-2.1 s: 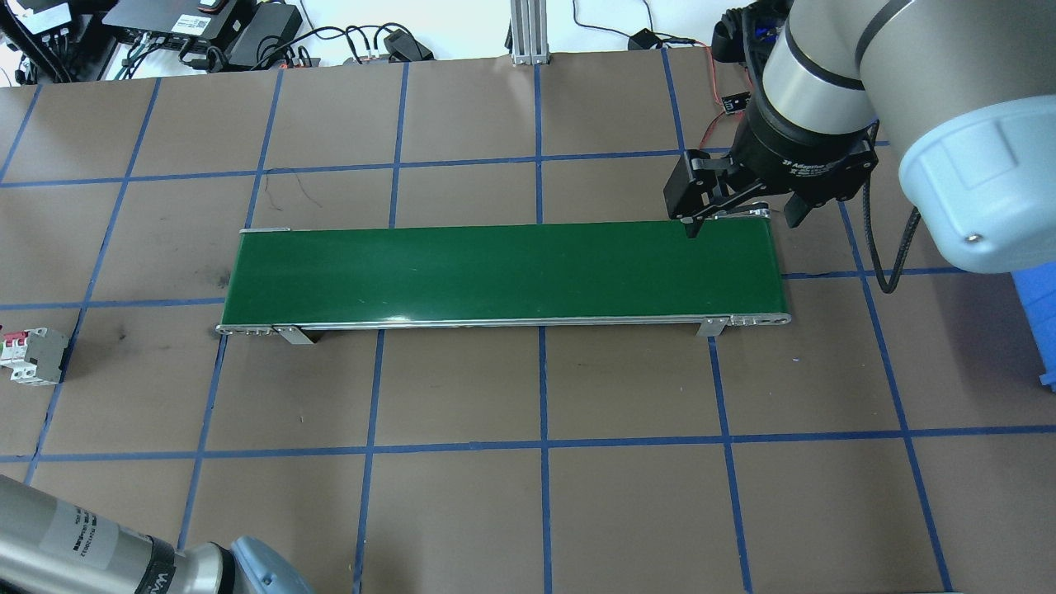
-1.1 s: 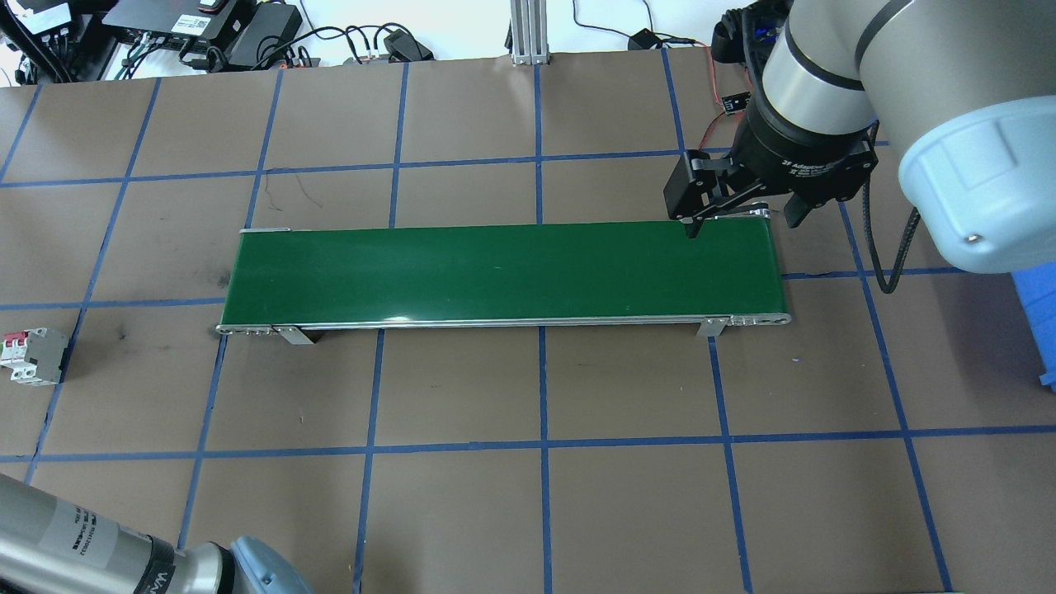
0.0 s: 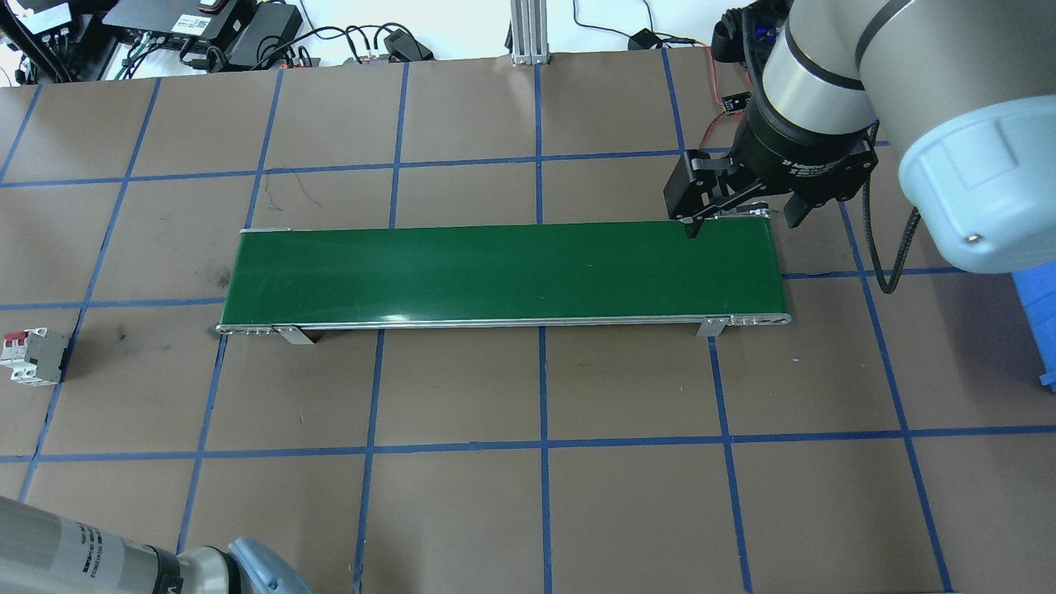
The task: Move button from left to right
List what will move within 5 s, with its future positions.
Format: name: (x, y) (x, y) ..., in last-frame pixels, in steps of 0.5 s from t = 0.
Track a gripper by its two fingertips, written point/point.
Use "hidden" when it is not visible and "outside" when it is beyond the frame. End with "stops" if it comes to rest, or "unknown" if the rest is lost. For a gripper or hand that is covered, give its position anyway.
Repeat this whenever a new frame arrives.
green-capped push button: hidden hidden hidden (124, 218) (209, 204) (244, 228) (265, 243) (278, 257) (286, 266) (300, 271) (355, 270)
left gripper: outside outside outside (110, 228)/(133, 206) (200, 213)/(216, 190) (237, 235)/(250, 214) (258, 249)/(269, 228) (271, 263)/(280, 243) (271, 274)/(282, 247) (264, 287)/(282, 243) (251, 280)/(281, 224)

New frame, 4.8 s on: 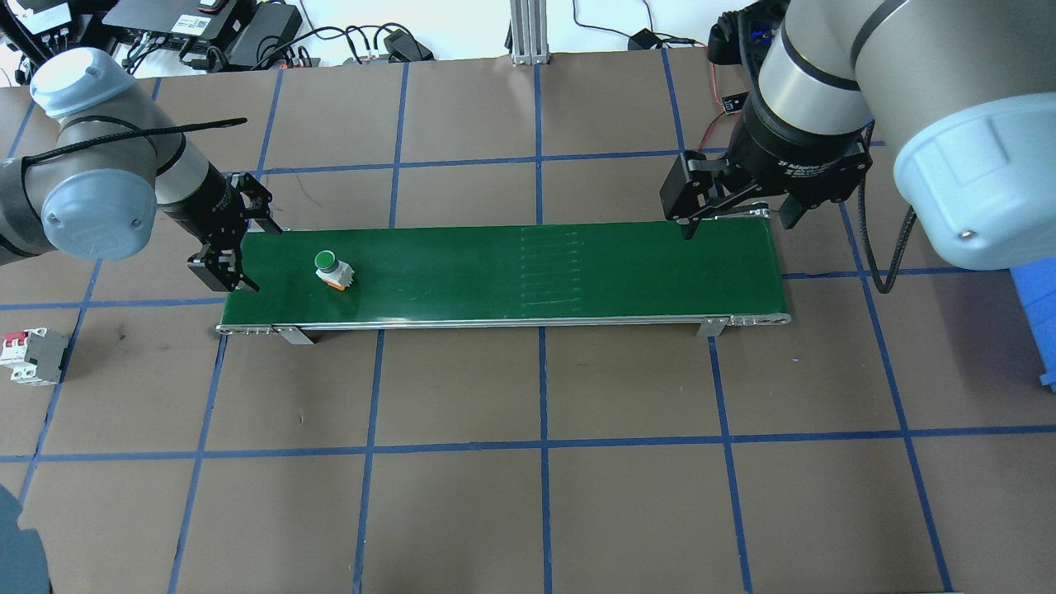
green-capped push button: (333, 271) (378, 269) (413, 268) (442, 267) (506, 266) (557, 266) (603, 264) (647, 258) (767, 226) (925, 200) hidden
left gripper: (257, 289)/(280, 233) (244, 271)/(282, 215) (226, 224)/(287, 177) (217, 168)/(301, 136) (177, 112)/(287, 88) (170, 107)/(284, 84) (168, 107)/(282, 84) (167, 107)/(282, 84) (166, 111)/(280, 88) (159, 114)/(275, 90) (156, 118)/(275, 93)
right gripper: (686, 238)/(785, 228) (676, 240)/(768, 226) (657, 246)/(738, 233) (642, 248)/(717, 240) (611, 253)/(685, 259) (568, 251)/(641, 265) (567, 260)/(632, 273) (627, 267)/(665, 271) (749, 239)/(784, 235) (912, 211)/(937, 212) outside

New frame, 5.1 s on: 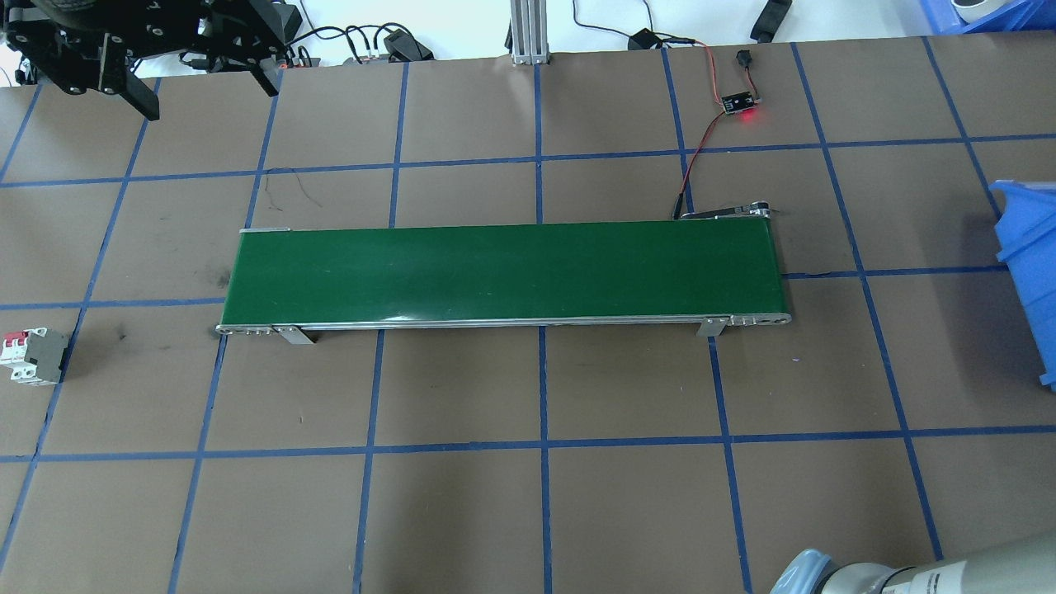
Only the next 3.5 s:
left gripper: (157, 119)/(276, 94) (174, 137)/(287, 122) (183, 142)/(294, 129) stops
right gripper: outside outside outside outside outside outside (877, 197)/(965, 167) (714, 185)/(815, 167)

